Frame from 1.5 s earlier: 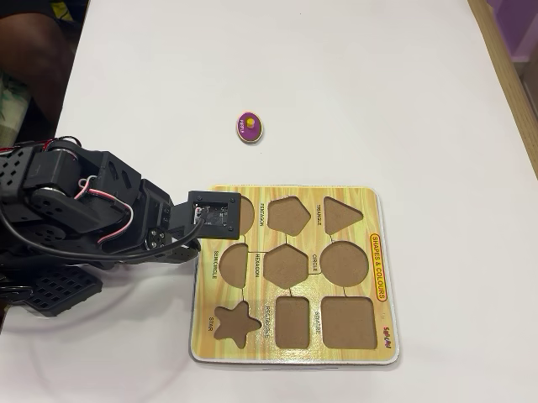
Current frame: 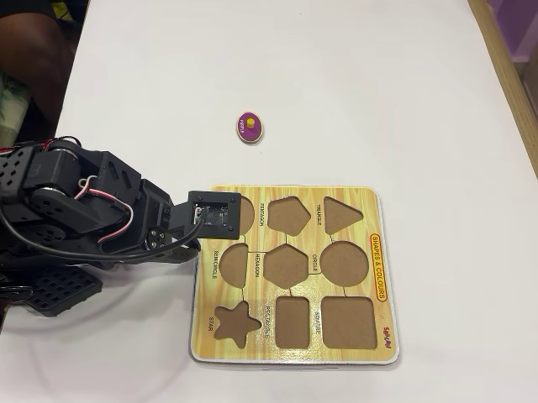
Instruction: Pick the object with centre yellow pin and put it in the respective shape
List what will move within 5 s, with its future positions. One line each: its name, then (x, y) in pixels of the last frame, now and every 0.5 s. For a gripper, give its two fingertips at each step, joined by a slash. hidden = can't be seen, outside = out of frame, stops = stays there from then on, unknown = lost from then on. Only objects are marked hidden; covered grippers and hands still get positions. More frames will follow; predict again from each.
black robot gripper: (199, 246)/(200, 250) (199, 246)/(200, 250) (199, 246)/(200, 250) (199, 246)/(200, 250) (199, 246)/(200, 250) (199, 246)/(200, 250) (199, 246)/(200, 250) (199, 224)/(201, 228) (198, 196)/(202, 200) (196, 149)/(200, 153) (187, 126)/(190, 129)

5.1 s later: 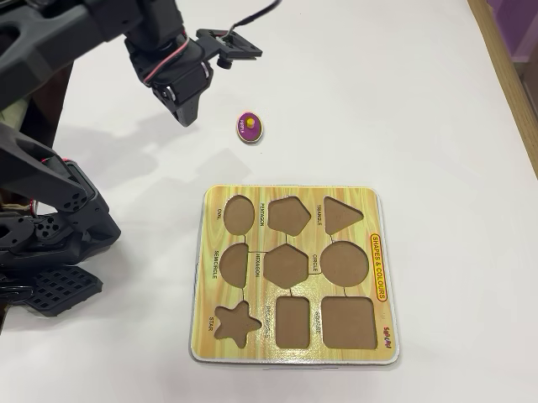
black robot gripper: (185, 123)/(188, 126) (188, 135)/(192, 138) (193, 146)/(200, 152) (214, 147)/(230, 165) (248, 132)/(267, 147) (240, 143)/(264, 155) (247, 126)/(275, 137) (238, 113)/(264, 121) (238, 122)/(263, 132) (240, 123)/(266, 132) (231, 118)/(256, 126)

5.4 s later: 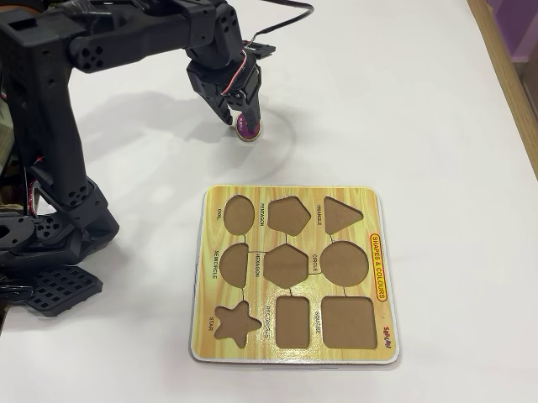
purple oval piece with yellow pin: (248, 125) (248, 125) (250, 125) (252, 126) (245, 134) (238, 143) stops
black robot gripper: (229, 124)/(253, 133) (238, 129)/(261, 138) (243, 123)/(266, 132) (247, 117)/(271, 126) (253, 114)/(268, 119) (260, 110)/(266, 113) (287, 102)/(292, 105) (235, 116)/(240, 118) (224, 123)/(250, 131) (224, 136)/(248, 145) (231, 132)/(257, 143)

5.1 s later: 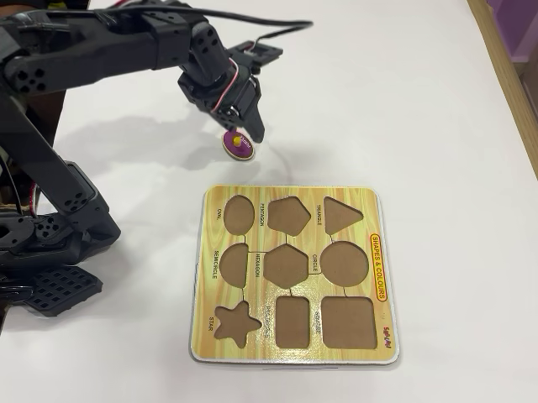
black robot gripper: (233, 130)/(259, 142) (229, 125)/(255, 135) (226, 123)/(253, 133) (230, 121)/(247, 127) (237, 116)/(242, 118) (243, 112)/(252, 116) (240, 113)/(265, 122) (240, 113)/(264, 122) (237, 118)/(261, 126) (233, 123)/(257, 131) (229, 127)/(253, 136)

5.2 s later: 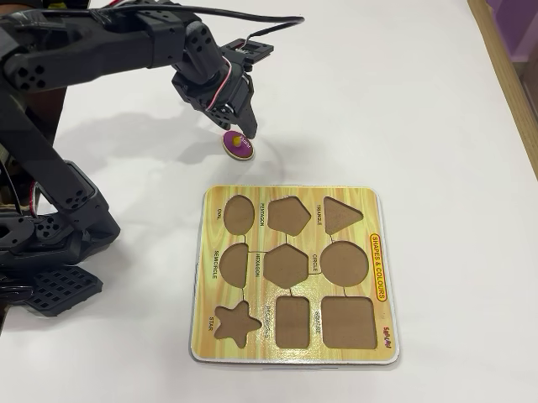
black robot gripper: (227, 129)/(251, 139) (225, 134)/(249, 143) (226, 137)/(250, 146) (232, 131)/(256, 141) (231, 135)/(255, 144) (229, 140)/(252, 149) (226, 137)/(249, 146) (226, 139)/(249, 149) (226, 140)/(249, 150) (228, 140)/(242, 147) (228, 133)/(237, 139)

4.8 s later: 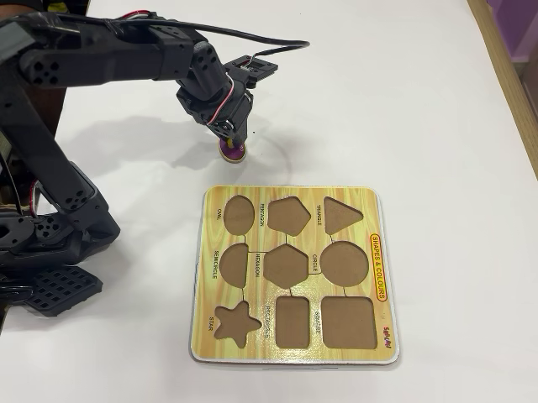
purple oval piece with yellow pin: (232, 146) (231, 139) (228, 144) (228, 160) (215, 181) (217, 201) (221, 213) (231, 214) (230, 218) (238, 214) (239, 216)
black robot gripper: (229, 139)/(237, 145) (227, 133)/(236, 139) (224, 138)/(233, 144) (224, 155)/(232, 161) (211, 176)/(220, 182) (213, 196)/(222, 202) (217, 208)/(226, 214) (228, 210)/(236, 216) (227, 213)/(235, 220) (235, 211)/(244, 217) (235, 213)/(244, 219)

